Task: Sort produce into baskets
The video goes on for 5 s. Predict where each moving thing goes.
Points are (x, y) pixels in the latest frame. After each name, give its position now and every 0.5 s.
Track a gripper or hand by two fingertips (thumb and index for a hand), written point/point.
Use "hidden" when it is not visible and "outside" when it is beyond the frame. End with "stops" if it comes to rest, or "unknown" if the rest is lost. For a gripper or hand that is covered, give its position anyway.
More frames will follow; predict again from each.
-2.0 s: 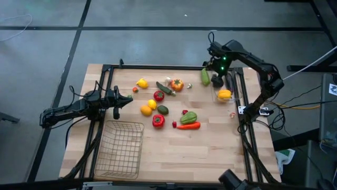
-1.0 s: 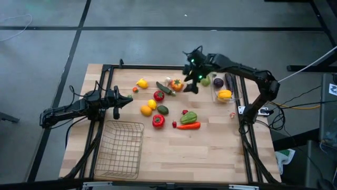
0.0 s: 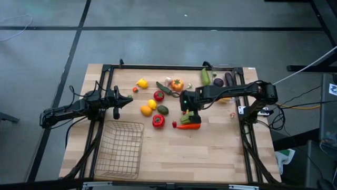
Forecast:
light green chayote: (189, 118) (189, 118) (189, 118) (189, 116) (194, 106) (201, 92) (212, 76) (220, 72) (219, 72) (219, 73) (219, 76)
robot's right gripper: (189, 118)/(188, 106) (190, 121)/(189, 109) (191, 122)/(189, 111) (191, 122)/(189, 112) (193, 114)/(192, 104) (203, 95)/(205, 85) (216, 77)/(222, 69) (222, 79)/(228, 72) (218, 80)/(224, 74) (218, 76)/(225, 70) (217, 76)/(225, 69)

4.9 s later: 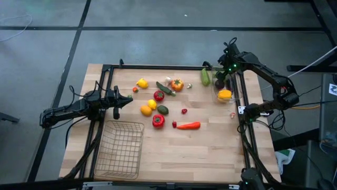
robot's left gripper: (133, 100)/(133, 100) (133, 100)/(133, 100) (133, 100)/(133, 100) (133, 100)/(133, 100) (130, 89)/(131, 92) (134, 84)/(135, 90) (147, 91)/(148, 99) (147, 104)/(146, 112) (147, 105)/(146, 113) (149, 104)/(148, 112) (147, 103)/(144, 110)
robot's right gripper: (218, 76)/(226, 68) (213, 70)/(220, 64) (206, 77)/(211, 69) (200, 88)/(203, 78) (199, 90)/(202, 80) (197, 89)/(200, 79) stops

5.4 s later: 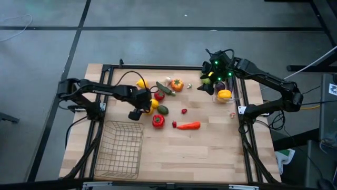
orange mango: (148, 109) (151, 109) (154, 110) (156, 110) stops
robot's left gripper: (147, 105)/(144, 112) (150, 105)/(147, 112) (154, 106)/(151, 113) (153, 109)/(151, 114) (154, 106)/(154, 111) (155, 107)/(154, 112) (155, 108)/(153, 113) (155, 108)/(154, 113) (156, 106)/(155, 113) (162, 106)/(159, 117) (162, 105)/(156, 115)

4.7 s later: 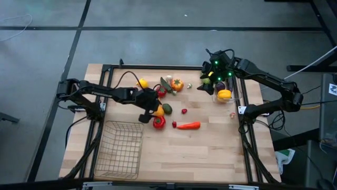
orange mango: (158, 110) (158, 111) (158, 111) (158, 112) (159, 112) (159, 113) (159, 111) (157, 106) (146, 111) (134, 129) (131, 134)
robot's left gripper: (162, 105)/(158, 117) (162, 104)/(156, 115) (162, 106)/(156, 116) (163, 108)/(156, 118) (162, 108)/(156, 118) (161, 110)/(157, 120) (160, 111)/(158, 118) (160, 101)/(158, 110) (149, 108)/(148, 117) (130, 131)/(131, 139) (130, 134)/(131, 142)

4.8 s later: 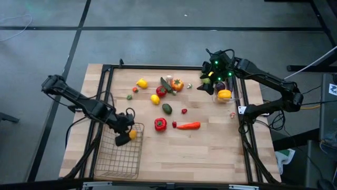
orange mango: (131, 134) (132, 136) (131, 135) (130, 137) (127, 147) (123, 154) stops
wire basket: (120, 149) (120, 149) (125, 148) (126, 148) (129, 148) stops
robot's left gripper: (130, 132)/(131, 140) (130, 134)/(131, 142) (131, 134)/(131, 142) (131, 135)/(131, 144) (131, 135)/(132, 146) (130, 135)/(130, 147) (145, 114)/(147, 124) (149, 79)/(155, 85) (144, 64)/(152, 67) (143, 66)/(149, 73) (140, 75)/(143, 84)

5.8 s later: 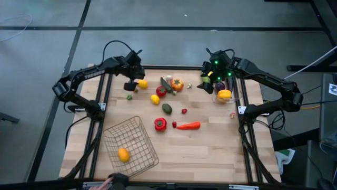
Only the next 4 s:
yellow pear: (142, 83) (142, 83) (142, 83) (142, 83) (143, 83) (143, 82) (147, 89) (152, 96) (154, 99)
human hand: (108, 186)/(113, 178) (113, 183)/(118, 174) (115, 181)/(120, 172) (115, 181)/(121, 172) (117, 184)/(122, 176) (119, 188)/(123, 180) outside outside outside
robot's left gripper: (142, 73)/(139, 84) (145, 75)/(142, 84) (145, 75)/(142, 84) (145, 75)/(142, 84) (146, 76)/(142, 86) (149, 76)/(146, 86) (155, 87)/(152, 98) (158, 95)/(157, 105) (158, 96)/(155, 105)

